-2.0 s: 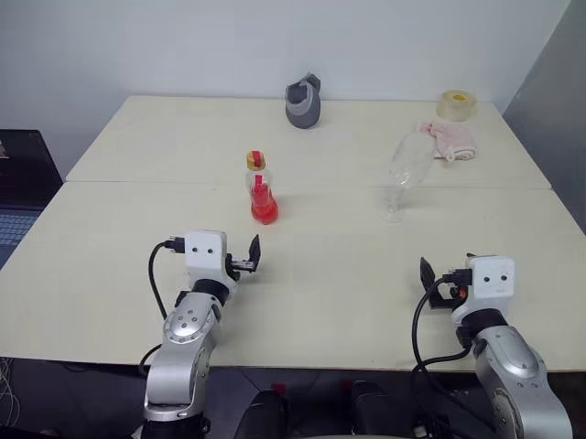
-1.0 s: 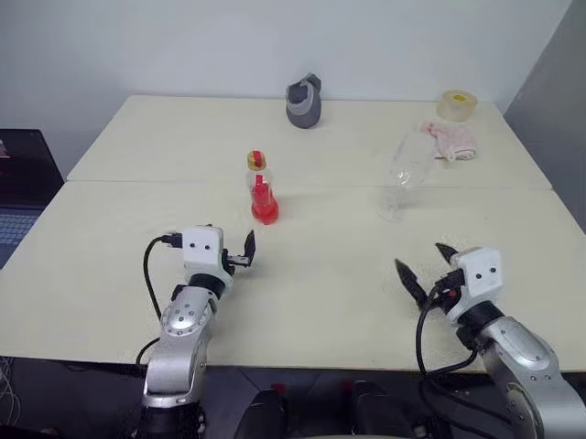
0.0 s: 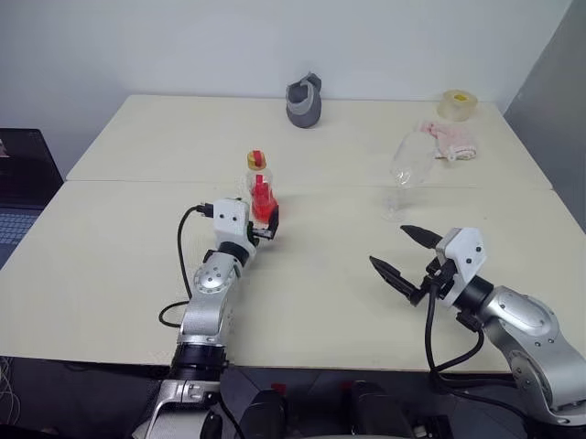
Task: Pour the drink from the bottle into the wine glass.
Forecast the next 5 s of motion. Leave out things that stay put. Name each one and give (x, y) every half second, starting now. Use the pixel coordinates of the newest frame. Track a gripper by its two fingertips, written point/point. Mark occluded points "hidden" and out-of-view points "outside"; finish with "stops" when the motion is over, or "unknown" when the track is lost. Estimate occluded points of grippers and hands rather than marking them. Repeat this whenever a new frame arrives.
plastic bottle with red drink: (262, 190) (262, 190) (262, 190) (264, 192) (285, 195) (316, 197) (325, 200) (328, 202) (329, 202) (329, 203) (316, 216)
yellow bottle cap: (256, 160) (256, 160) (256, 160) (257, 161) (280, 163) (318, 164) (328, 167) (330, 168) (331, 168) (331, 168) (313, 178)
left gripper: (239, 198)/(277, 204) (249, 189)/(287, 194) (247, 178)/(285, 180) (252, 178)/(280, 179) (276, 181)/(298, 187) (308, 188)/(331, 202) (318, 191)/(340, 206) (323, 189)/(345, 204) (328, 186)/(350, 199) (328, 186)/(349, 199) (326, 201)/(340, 214)
right gripper: (369, 256)/(399, 226) (370, 257)/(402, 227) (374, 260)/(406, 231) (372, 245)/(404, 217) (347, 209)/(381, 182) (312, 181)/(344, 157) (301, 173)/(334, 150) (301, 167)/(334, 149) (302, 158)/(331, 146) (306, 160)/(322, 151) (288, 180)/(295, 164)

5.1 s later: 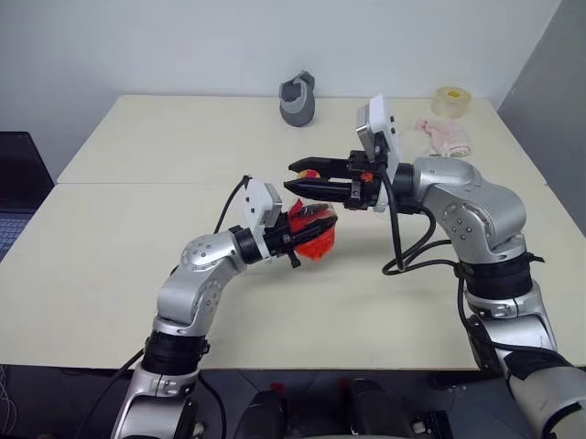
plastic bottle with red drink: (312, 219) (311, 233) (299, 197) (306, 188) (316, 190) (319, 190) (319, 191) (319, 191) (319, 191) (320, 197) (309, 223)
yellow bottle cap: (309, 180) (309, 196) (295, 163) (303, 153) (314, 154) (318, 155) (319, 155) (319, 155) (321, 156) (318, 162) (306, 187)
left gripper: (325, 205)/(338, 218) (326, 219)/(338, 233) (304, 184)/(320, 193) (308, 176)/(325, 185) (315, 179)/(333, 189) (317, 181)/(334, 191) (317, 181)/(334, 191) (317, 182)/(334, 192) (318, 182)/(336, 192) (324, 185)/(341, 194) (322, 209)/(334, 219)
right gripper: (283, 185)/(288, 167) (287, 203)/(290, 180) (300, 156)/(329, 134) (294, 143)/(330, 123) (289, 146)/(324, 127) (288, 147)/(316, 131) (286, 149)/(315, 132) (284, 151)/(313, 132) (289, 150)/(312, 135) (297, 152)/(308, 142) (284, 185)/(288, 167)

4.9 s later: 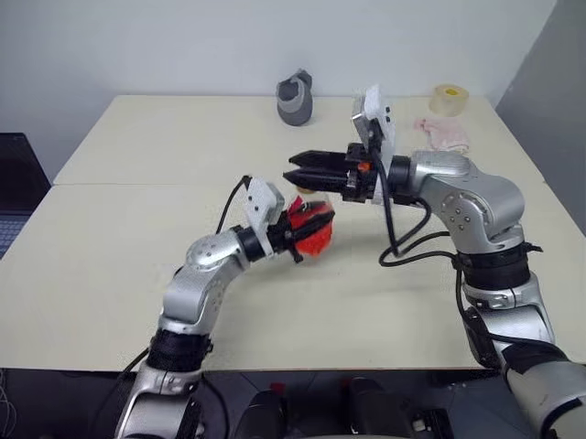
plastic bottle with red drink: (310, 217) (299, 233) (282, 200) (303, 191) (305, 192) (303, 192) (304, 190) (306, 187) (308, 187) stops
yellow bottle cap: (307, 181) (299, 197) (279, 166) (301, 158) (305, 159) (302, 158) (303, 155) (305, 152) (307, 153) stops
left gripper: (322, 202)/(335, 212) (313, 222)/(325, 233) (286, 188)/(304, 196) (308, 180)/(324, 188) (309, 182)/(326, 190) (307, 180)/(323, 188) (308, 179)/(325, 186) (310, 177)/(327, 184) (313, 177)/(329, 184) (316, 178)/(333, 185) (317, 180)/(333, 187)
right gripper: (282, 175)/(288, 160) (294, 208)/(296, 177) (309, 176)/(331, 139) (296, 162)/(326, 132) (279, 153)/(311, 123) (320, 165)/(349, 134) (305, 159)/(333, 127) (290, 153)/(318, 121) (323, 170)/(351, 138) (320, 167)/(349, 135) (287, 154)/(317, 124)

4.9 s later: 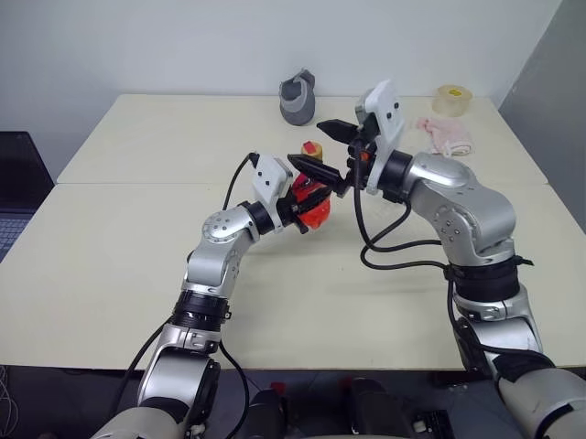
plastic bottle with red drink: (312, 189) (311, 189) (315, 192) (315, 192) (315, 192) (315, 192) (313, 194) (323, 200) (332, 196) (315, 189) (305, 179)
yellow bottle cap: (311, 153) (311, 154) (315, 158) (314, 158) (315, 156) (315, 156) (313, 156) (327, 162) (338, 161) (316, 153) (301, 137)
left gripper: (317, 180)/(333, 187) (316, 180)/(332, 187) (320, 182)/(336, 190) (320, 182)/(336, 190) (320, 182)/(336, 190) (320, 181)/(336, 190) (320, 184)/(335, 191) (332, 189)/(346, 197) (341, 189)/(355, 196) (324, 180)/(339, 188) (315, 168)/(329, 175)
right gripper: (287, 155)/(316, 124) (289, 150)/(320, 123) (331, 159)/(362, 129) (305, 158)/(334, 130) (283, 161)/(311, 135) (289, 152)/(305, 139) (289, 150)/(300, 140) (304, 150)/(314, 146) (313, 150)/(326, 142) (290, 144)/(302, 134) (275, 127)/(287, 118)

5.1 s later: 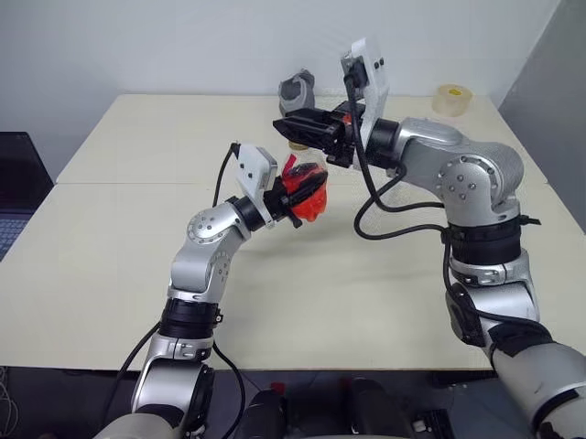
plastic bottle with red drink: (303, 177) (309, 186) (316, 195) (315, 198) (290, 184) (233, 164) (202, 169) (201, 187) stops
yellow bottle cap: (299, 134) (293, 195) (287, 257) (296, 281) (299, 284) stops
left gripper: (314, 166)/(328, 172) (319, 175)/(333, 183) (324, 185)/(338, 193) (321, 188)/(335, 196) (294, 174)/(309, 179) (227, 154)/(249, 156) (191, 160)/(215, 160) (188, 177)/(211, 177) (180, 179)/(222, 178) (177, 188)/(220, 187) (176, 213)/(221, 212)
right gripper: (273, 123)/(285, 114) (284, 107)/(294, 100) (295, 90)/(303, 85) (311, 96)/(318, 92) (339, 152)/(348, 143) (331, 211)/(340, 193) (320, 218)/(335, 192) (320, 236)/(342, 201) (317, 233)/(340, 198) (317, 231)/(340, 196) (324, 241)/(347, 206)

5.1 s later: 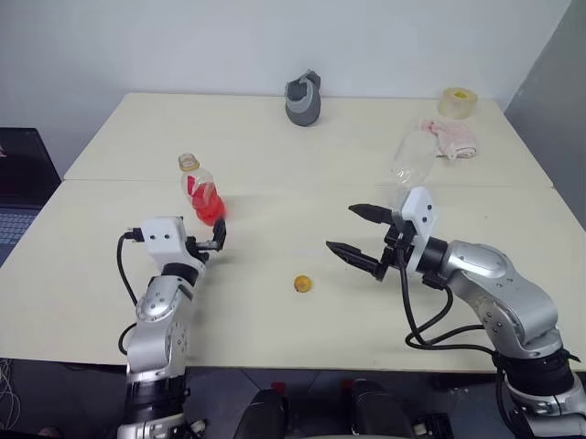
clear wine glass: (407, 174) (407, 174) (407, 174) (405, 173) (396, 170) (373, 169) (312, 175) (307, 189) (312, 192) stops
left gripper: (176, 218)/(222, 218) (239, 228)/(274, 241) (283, 222)/(309, 250) (290, 221)/(312, 253) (286, 217)/(309, 248) (271, 220)/(298, 248) (221, 245)/(257, 265) (218, 241)/(255, 258) (225, 233)/(262, 251) (209, 219)/(249, 230) (192, 206)/(235, 209)
right gripper: (325, 242)/(348, 208) (347, 236)/(378, 217) (369, 217)/(405, 208) (377, 194)/(411, 189) (373, 188)/(394, 184) (355, 186)/(366, 183) (297, 196)/(308, 192) (295, 207)/(308, 200) (289, 214)/(319, 190) (304, 232)/(330, 202) (319, 251)/(341, 214)

